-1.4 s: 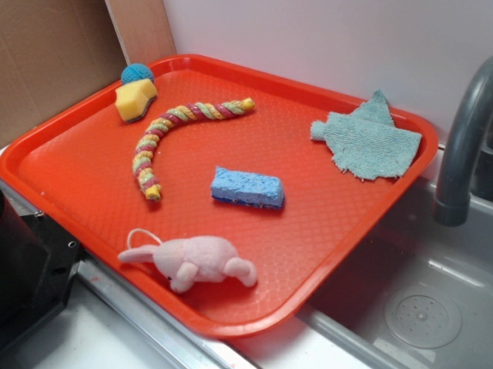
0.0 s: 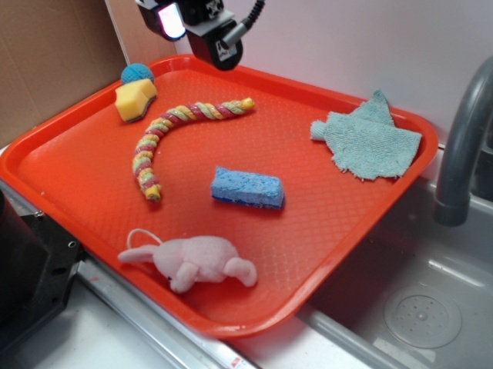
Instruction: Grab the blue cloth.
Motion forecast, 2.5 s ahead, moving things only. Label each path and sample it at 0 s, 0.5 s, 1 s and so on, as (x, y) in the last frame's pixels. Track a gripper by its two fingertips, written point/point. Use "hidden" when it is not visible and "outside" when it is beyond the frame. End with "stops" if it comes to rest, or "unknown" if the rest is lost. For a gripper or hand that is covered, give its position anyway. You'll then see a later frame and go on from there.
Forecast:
light blue cloth: (370, 140) (370, 140) (370, 140) (366, 138) (360, 136) (355, 134)
robot's right gripper: (188, 49)/(228, 69) (231, 65)/(267, 90) (292, 96)/(321, 124) (327, 124)/(354, 150) (339, 137)/(352, 149) (314, 100)/(323, 107)

